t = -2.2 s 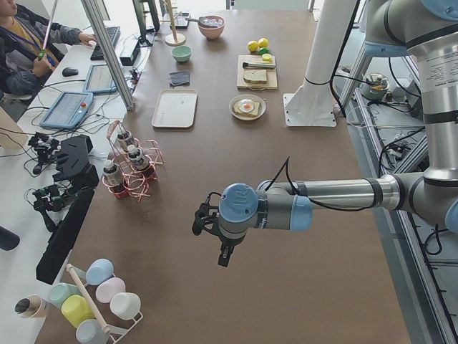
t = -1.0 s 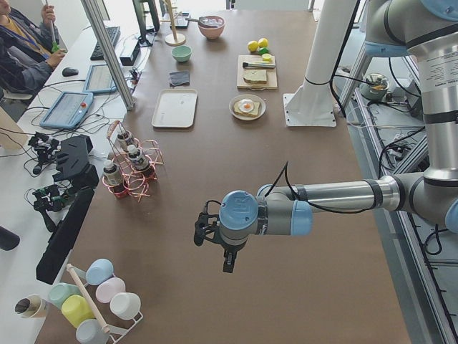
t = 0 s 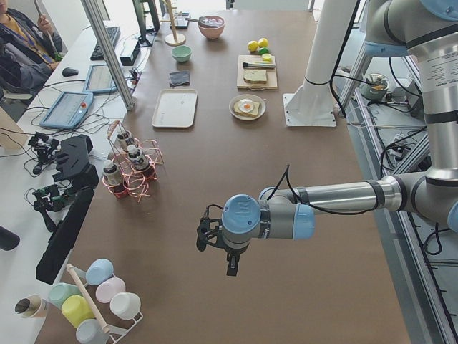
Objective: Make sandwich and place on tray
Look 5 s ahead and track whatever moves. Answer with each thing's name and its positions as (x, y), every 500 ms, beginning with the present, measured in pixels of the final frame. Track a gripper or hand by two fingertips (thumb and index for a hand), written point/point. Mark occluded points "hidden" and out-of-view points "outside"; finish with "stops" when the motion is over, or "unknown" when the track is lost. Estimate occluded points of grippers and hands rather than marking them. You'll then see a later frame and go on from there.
hand on the left: (57, 62)/(60, 64) (39, 86)/(42, 89) (39, 87)/(43, 90) (40, 85)/(44, 88) (36, 87)/(41, 91) (33, 88)/(37, 93) (32, 90)/(36, 95) stops
robot's right gripper: (233, 5)/outside (233, 5)/outside (233, 5)/outside (234, 5)/outside (235, 6)/(232, 0) (236, 8)/(234, 2) (236, 16)/(235, 12) (236, 34)/(236, 29) (244, 50)/(244, 45) (252, 64)/(251, 59) (257, 72)/(257, 67)

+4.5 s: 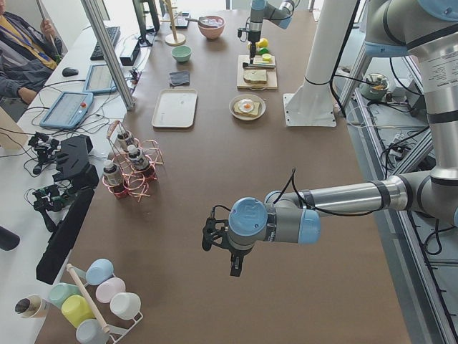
plain bread slice: (255, 76) (255, 76) (255, 76) (255, 75) (255, 75) (255, 76) (251, 81) (247, 82) (244, 88) (242, 93) (246, 97)
robot's right gripper: (252, 64)/(252, 59) (258, 72)/(257, 67) (260, 73)/(259, 69) (261, 74)/(261, 70) (262, 74)/(261, 72) (260, 73)/(260, 72) (257, 75)/(257, 75) (254, 77)/(254, 77) (249, 82)/(249, 82) (251, 89)/(251, 89) (255, 93)/(255, 93)

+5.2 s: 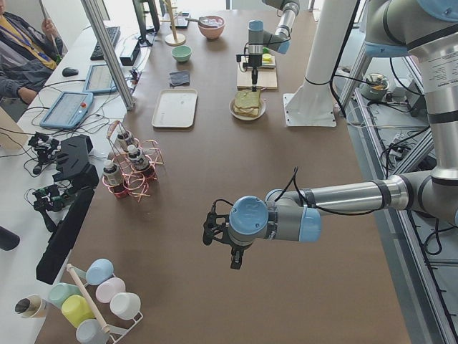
robot's left gripper: (235, 260)/(239, 233) (235, 259)/(239, 233) (235, 259)/(239, 232) (235, 259)/(239, 232) (235, 259)/(238, 232) (220, 228)/(224, 204) (216, 179)/(218, 158) (225, 145)/(226, 128) (235, 132)/(237, 118) (242, 122)/(243, 111) (246, 122)/(247, 115)
robot's right gripper: (254, 94)/(254, 94) (253, 96)/(253, 95) (253, 96)/(253, 96) (253, 97)/(253, 97) (253, 97)/(253, 95) (245, 87)/(246, 84) (234, 71)/(235, 68) (231, 57)/(230, 54) (231, 47)/(230, 42) stops

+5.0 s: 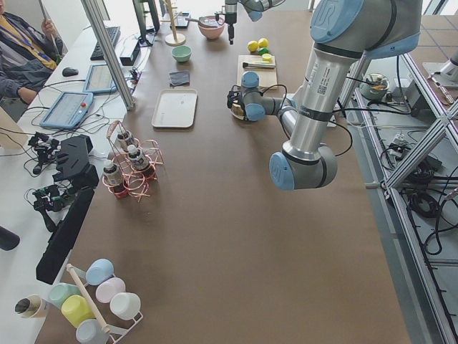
plain bread slice: (246, 103) (246, 103) (246, 102) (248, 101) (244, 98) (236, 95) (214, 98) (193, 101) (174, 104) stops
round white plate: (248, 107) (248, 107) (248, 107) (249, 106) (246, 103) (238, 100) (216, 102) (194, 105) (175, 107) stops
bread slice with fried egg: (247, 107) (247, 107) (247, 107) (248, 106) (245, 103) (237, 100) (216, 102) (194, 105) (175, 107) stops
robot's left gripper: (246, 122)/(247, 114) (248, 121)/(248, 117) (248, 121)/(249, 118) (249, 118)/(249, 118) (246, 115)/(246, 114) (229, 109)/(228, 109) (201, 112)/(201, 111) (185, 118)/(185, 118) (179, 120)/(179, 120) (177, 119)/(177, 118) (178, 120)/(177, 114)

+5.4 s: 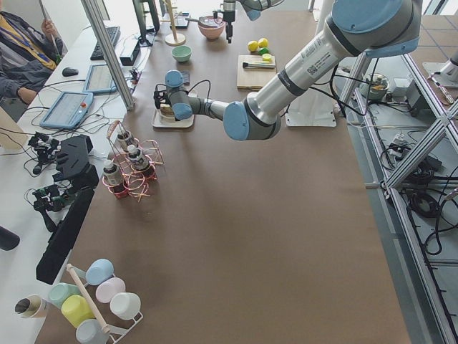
hand on the left: (33, 92)/(37, 96) (33, 92)/(37, 96) (33, 92)/(37, 96) (33, 92)/(37, 96) (33, 92)/(37, 96) (33, 92)/(37, 96) (36, 84)/(41, 89) (37, 72)/(43, 76) (36, 58)/(42, 61) (35, 48)/(42, 49) (36, 49)/(43, 50)
hand on the right: (44, 21)/(49, 21) (44, 22)/(49, 21) (44, 23)/(49, 22) (44, 24)/(49, 22) (43, 25)/(48, 23) (42, 26)/(47, 23) (42, 25)/(47, 24) (33, 20)/(36, 18) (17, 11)/(16, 9) (6, 5)/(2, 2) (9, 4)/(4, 2)
robot's left gripper: (178, 120)/(177, 108) (188, 122)/(187, 108) (196, 141)/(200, 125) (200, 172)/(207, 155) (204, 195)/(213, 177) (213, 221)/(222, 201) (223, 232)/(231, 209) (215, 240)/(222, 216) (212, 245)/(219, 220) (213, 247)/(219, 221) (207, 246)/(214, 221)
robot's right gripper: (231, 43)/(229, 39) (230, 43)/(229, 38) (229, 37)/(228, 31) (229, 22)/(227, 16) (232, 13)/(230, 7) (233, 10)/(231, 3) (228, 7)/(226, 1) stops

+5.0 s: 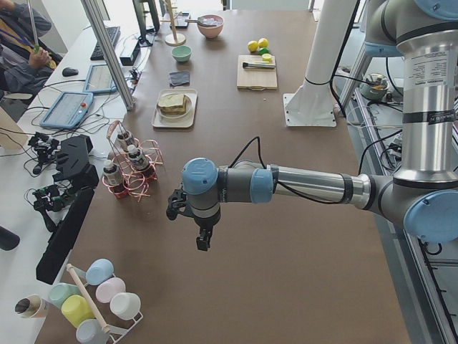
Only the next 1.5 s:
hand on the right: (7, 4)/(2, 1) (29, 10)/(27, 8) (50, 16)/(51, 14) (69, 22)/(74, 19)

